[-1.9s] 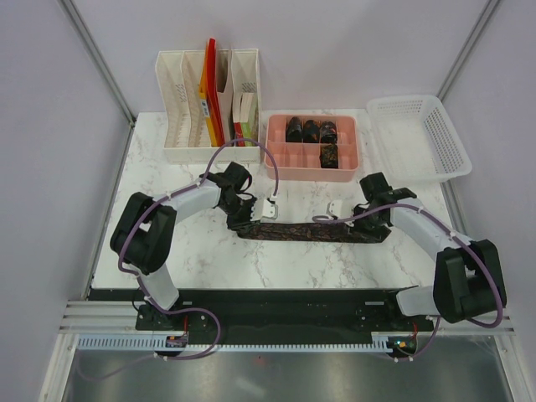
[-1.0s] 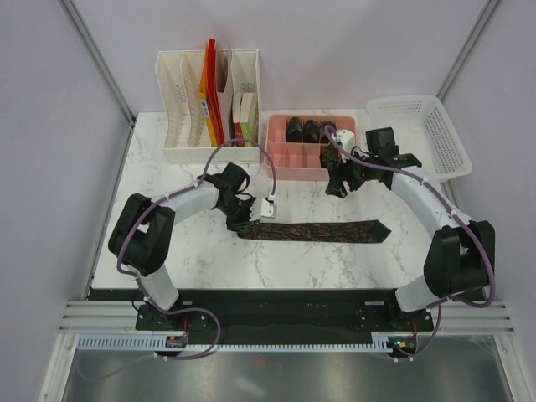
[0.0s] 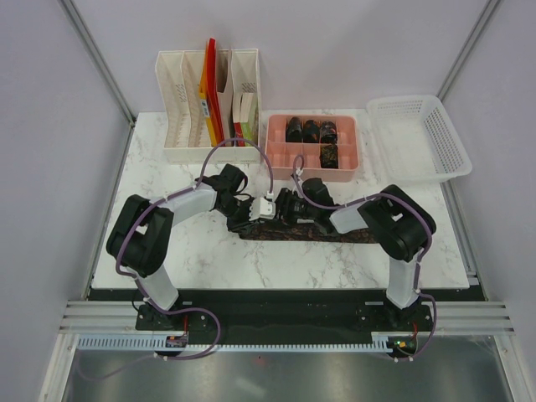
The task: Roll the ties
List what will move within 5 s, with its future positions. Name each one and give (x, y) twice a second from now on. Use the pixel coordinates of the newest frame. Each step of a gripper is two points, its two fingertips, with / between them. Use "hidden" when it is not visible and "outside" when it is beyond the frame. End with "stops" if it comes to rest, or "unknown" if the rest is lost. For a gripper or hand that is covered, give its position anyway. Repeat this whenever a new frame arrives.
robot's left gripper: (250, 228)/(250, 234) (250, 228)/(250, 234) (244, 221)/(244, 235) (241, 221)/(242, 245) (247, 226)/(247, 236) (256, 227)/(257, 235) (256, 229)/(257, 236) (257, 229)/(257, 235) (257, 227)/(257, 236) (258, 214)/(260, 239) (249, 169)/(260, 193)
robot's right gripper: (259, 218)/(265, 222) (256, 226)/(259, 227) (258, 229)/(258, 229) (259, 230)/(259, 230) (259, 230)/(259, 230) (261, 230)/(261, 230) (267, 219)/(272, 221) (265, 225)/(270, 228) (267, 228)/(267, 228) (277, 230)/(277, 230) (278, 230)/(278, 230)

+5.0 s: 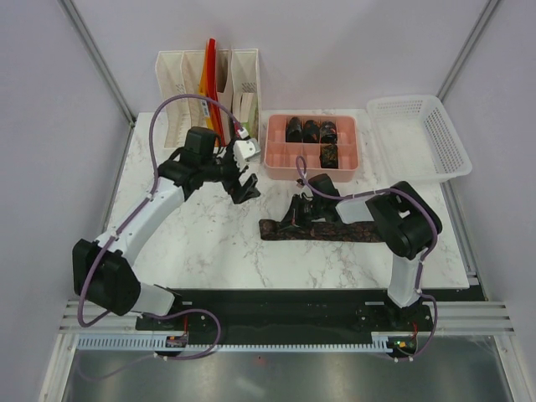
robot's left gripper: (249, 169)/(260, 193) (243, 215)/(245, 238) (247, 215)/(247, 233) (259, 221)/(259, 228) (261, 222)/(261, 231) (261, 224)/(260, 231) (261, 224)/(260, 231) (261, 223)/(261, 232) (265, 216)/(265, 231) (259, 214)/(260, 238) (263, 218)/(263, 232)
robot's right gripper: (278, 230)/(278, 230) (263, 228)/(263, 228) (262, 228)/(262, 228) (261, 229)/(261, 229) (262, 228)/(263, 229) (270, 224)/(273, 226) (269, 220)/(276, 224) (270, 227)/(271, 227) (277, 229)/(277, 229) (278, 229)/(278, 229) (274, 231)/(274, 231)

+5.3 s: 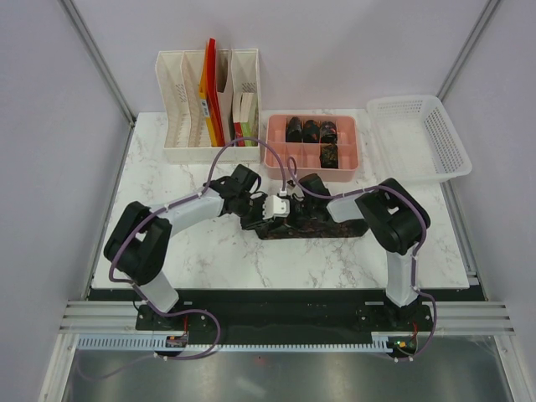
robot's right gripper: (268, 232)/(268, 232) (272, 230)/(274, 231) (276, 221)/(283, 226) (273, 223)/(278, 226) (279, 228)/(279, 228) (282, 230)/(282, 230) (278, 231)/(278, 231) (273, 231)/(273, 231) (278, 228)/(281, 229) (282, 218)/(287, 221) (280, 218)/(287, 222)

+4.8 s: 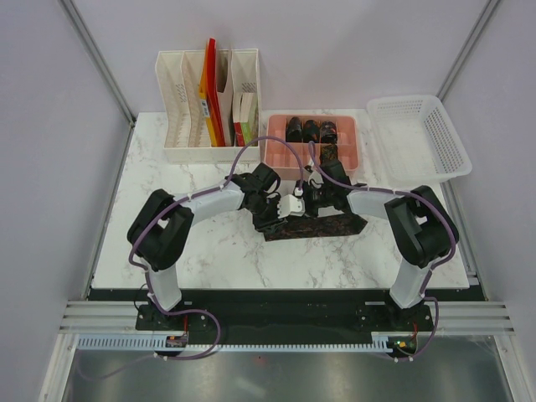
dark patterned tie: (315, 227) (315, 227) (316, 226) (316, 225) (312, 226) (307, 227) stops
robot's left gripper: (273, 226)/(273, 234) (273, 226)/(273, 234) (273, 223)/(274, 237) (264, 213)/(267, 234) (270, 216)/(272, 236) (269, 225)/(269, 234) (268, 224)/(269, 233) (268, 226)/(269, 235) (268, 226)/(269, 235) (269, 224)/(270, 236) (264, 212)/(267, 231)
robot's right gripper: (279, 215)/(286, 220) (279, 222)/(284, 225) (286, 225)/(286, 225) (290, 227)/(290, 227) (284, 228)/(284, 228) (279, 229)/(279, 229) (272, 230)/(272, 230) (278, 225)/(281, 228) (277, 222)/(283, 227) (276, 226)/(276, 226) (285, 228)/(285, 228)

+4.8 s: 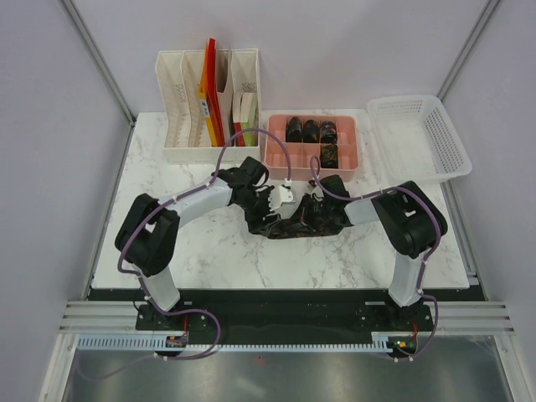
robot's left gripper: (266, 217)/(268, 234) (267, 216)/(269, 237) (274, 218)/(274, 236) (274, 219)/(275, 232) (277, 223)/(278, 234) (277, 226)/(278, 235) (277, 226)/(278, 235) (278, 226)/(278, 235) (277, 225)/(278, 238) (277, 216)/(279, 235) (271, 220)/(272, 243)

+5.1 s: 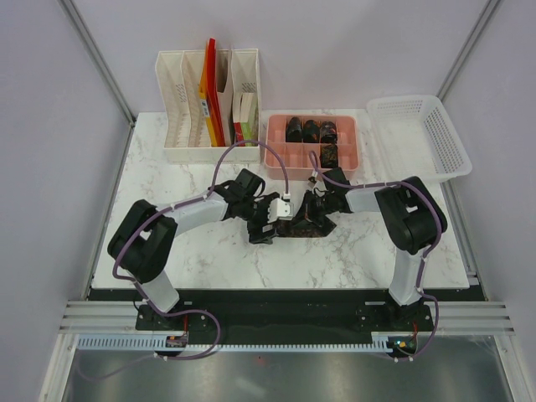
robot's left gripper: (273, 219)/(272, 242) (279, 210)/(277, 235) (279, 219)/(278, 235) (281, 221)/(283, 233) (285, 221)/(286, 232) (285, 223)/(287, 233) (286, 223)/(287, 233) (286, 223)/(286, 233) (286, 224)/(287, 233) (286, 224)/(287, 233) (283, 223)/(284, 236)
robot's right gripper: (290, 228)/(290, 228) (286, 230)/(286, 230) (283, 231)/(283, 231) (280, 230)/(281, 230) (285, 227)/(286, 228) (292, 224)/(294, 226) (294, 219)/(299, 225) (292, 219)/(297, 224) (290, 217)/(295, 222) (291, 223)/(291, 224) (291, 226)/(291, 226)

